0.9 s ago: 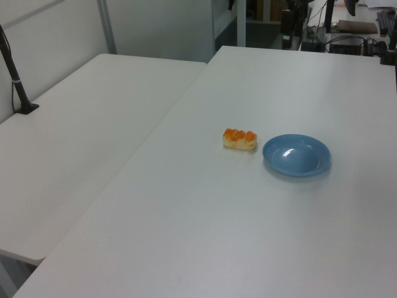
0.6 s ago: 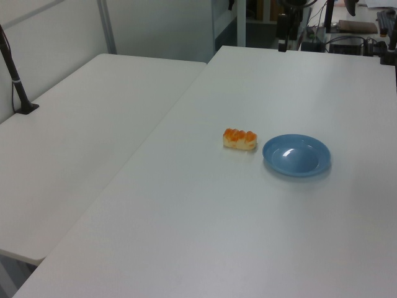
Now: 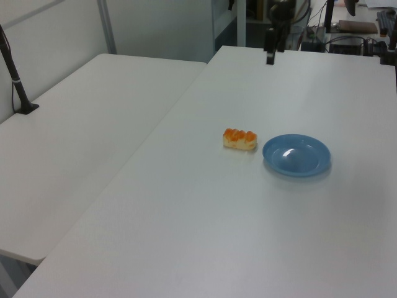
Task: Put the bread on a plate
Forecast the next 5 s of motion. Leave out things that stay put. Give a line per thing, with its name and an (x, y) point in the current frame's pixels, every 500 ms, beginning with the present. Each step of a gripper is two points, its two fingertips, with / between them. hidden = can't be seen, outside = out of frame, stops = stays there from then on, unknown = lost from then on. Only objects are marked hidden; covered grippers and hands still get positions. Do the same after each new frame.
bread: (240, 139) (240, 139) (240, 139) (240, 139) (239, 140) (238, 127) (270, 127) (291, 145) (293, 152) stops
gripper: (282, 52)/(272, 63) (258, 91)/(249, 105) (242, 121)/(232, 135) (241, 130)/(232, 144) (239, 135)/(231, 146) (234, 129)/(229, 136) (265, 125)/(261, 132) (287, 144)/(284, 153) (292, 144)/(287, 159) (285, 116)/(278, 131) (287, 68)/(278, 81)

